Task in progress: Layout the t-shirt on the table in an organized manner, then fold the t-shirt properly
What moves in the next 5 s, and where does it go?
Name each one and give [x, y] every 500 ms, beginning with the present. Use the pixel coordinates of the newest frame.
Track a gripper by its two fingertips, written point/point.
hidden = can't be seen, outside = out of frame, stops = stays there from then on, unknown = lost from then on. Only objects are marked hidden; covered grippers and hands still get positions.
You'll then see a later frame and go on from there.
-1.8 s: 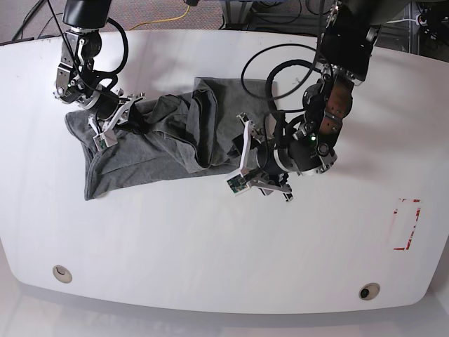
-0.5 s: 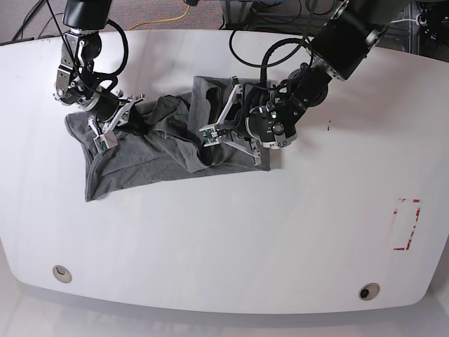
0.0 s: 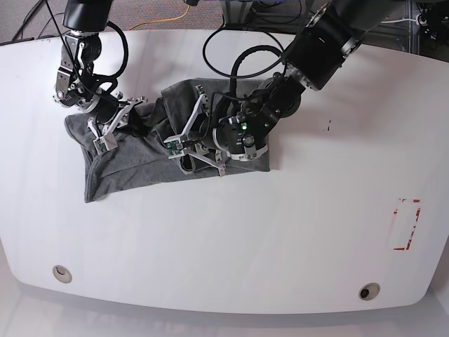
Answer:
robot's left gripper: [186, 134]/[185, 133] [157, 135]/[157, 133] [189, 178]/[188, 176] [212, 151]/[212, 149] [207, 140]/[207, 138] [257, 164]/[252, 159] [242, 148]/[238, 143] [244, 140]/[240, 136] [245, 141]/[242, 136] [248, 139]/[245, 134] [252, 141]/[249, 136]
robot's right gripper: [141, 132]/[141, 132] [141, 132]/[141, 132] [141, 132]/[141, 132] [141, 134]/[141, 134] [141, 134]/[141, 134] [141, 134]/[141, 134] [141, 134]/[141, 134] [138, 138]/[137, 138] [103, 170]/[68, 175] [86, 184]/[58, 178] [85, 177]/[61, 167]

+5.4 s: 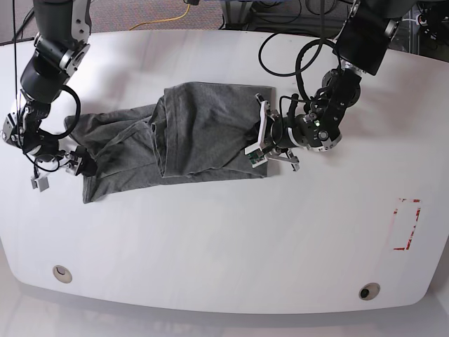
grey t-shirt: [176, 138] [178, 139] [180, 138] [184, 138] [184, 138] [183, 140] [190, 141] [207, 138] [213, 138] [219, 138] [220, 139]
robot's right gripper: [93, 172]/[70, 162] [115, 165]/[89, 159] [129, 160]/[102, 158] [137, 161]/[116, 160] [122, 157]/[120, 157] [106, 167]/[103, 168] [138, 165]/[135, 166] [170, 162]/[168, 164] [199, 163]/[196, 164] [220, 157]/[217, 159] [235, 151]/[218, 161]

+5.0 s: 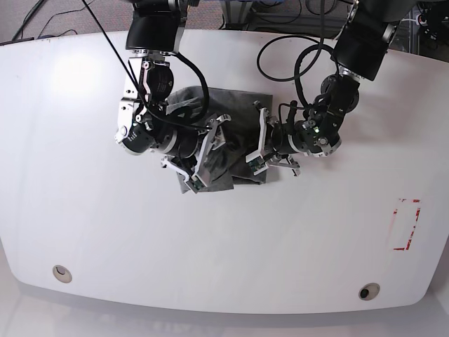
grey t-shirt: [220, 139] [222, 140] [232, 143] [242, 146] [246, 147] [246, 147] [246, 147] [246, 147] [250, 147] [257, 147] [262, 147]
robot's left gripper: [251, 146]/[249, 143] [249, 146]/[247, 143] [250, 148]/[248, 145] [277, 172]/[275, 169] [290, 189]/[287, 187] [346, 258]/[343, 256] [273, 200]/[270, 197] [260, 168]/[257, 166] [271, 138]/[269, 136] [298, 158]/[296, 156] [296, 194]/[293, 192]
robot's right gripper: [235, 151]/[218, 161] [252, 155]/[227, 172] [240, 194]/[214, 209] [213, 199]/[187, 217] [201, 197]/[175, 215] [201, 199]/[175, 217] [212, 199]/[188, 214] [221, 201]/[221, 202] [224, 195]/[223, 195] [223, 171]/[222, 172] [226, 156]/[226, 156]

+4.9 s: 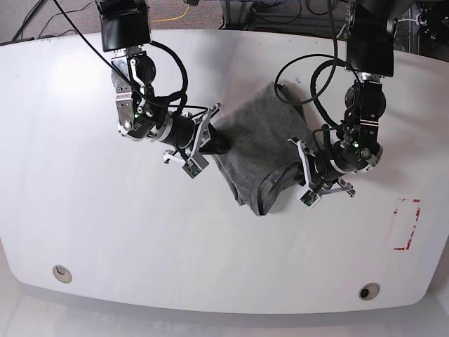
grey t-shirt: [262, 147] [262, 147] [262, 147] [268, 145] [269, 144] [271, 143] [271, 143] [276, 143] [314, 141] [364, 135] [383, 130]
robot's left gripper: [297, 186]/[295, 184] [290, 211]/[288, 209] [288, 160]/[286, 158] [292, 171]/[290, 169] [292, 184]/[290, 182] [285, 198]/[282, 196] [248, 192]/[245, 190] [247, 172]/[244, 170] [296, 172]/[293, 170] [361, 168]/[359, 166] [357, 180]/[354, 179]
robot's right gripper: [227, 153]/[226, 154] [223, 183]/[223, 184] [236, 188]/[235, 189] [242, 148]/[242, 149] [234, 144]/[233, 144] [216, 173]/[216, 173] [208, 170]/[208, 170] [188, 175]/[188, 176] [163, 180]/[163, 180] stops

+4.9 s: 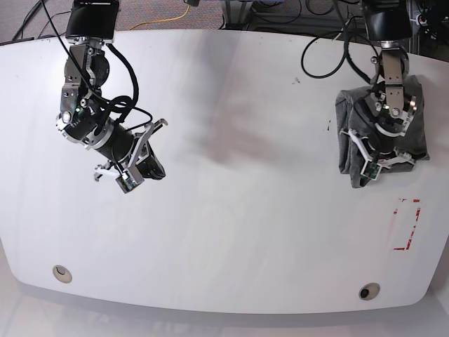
grey t-shirt: [382, 130] [383, 130] [384, 130] [419, 123] [440, 118] stops
robot's left gripper: [366, 179]/[363, 178] [329, 174]/[326, 173] [343, 149]/[340, 149] [396, 137]/[393, 137] [402, 134]/[399, 133] [378, 168]/[375, 167] [342, 181]/[339, 180] [335, 134]/[332, 133] [330, 76]/[327, 75] [327, 21]/[324, 20] outside
robot's right gripper: [162, 178]/[161, 178] [162, 178]/[161, 178] [162, 173]/[162, 173] [163, 166]/[163, 167] [164, 162]/[164, 162] [142, 171]/[141, 172] [131, 173]/[129, 174] [123, 134]/[121, 135] [136, 83]/[134, 84] [140, 23]/[139, 23] outside

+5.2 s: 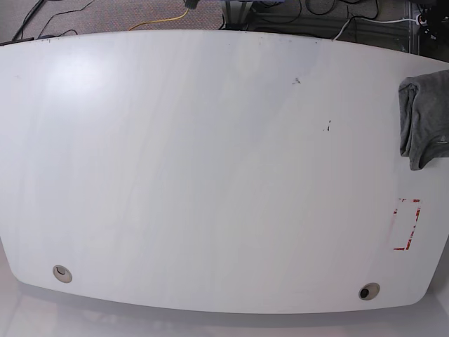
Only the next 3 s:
robot's left gripper: outside outside outside outside outside [310, 3]/[307, 3] unknown
robot's right gripper: outside outside outside outside [172, 3]/[171, 3] [170, 15]/[170, 15] unknown

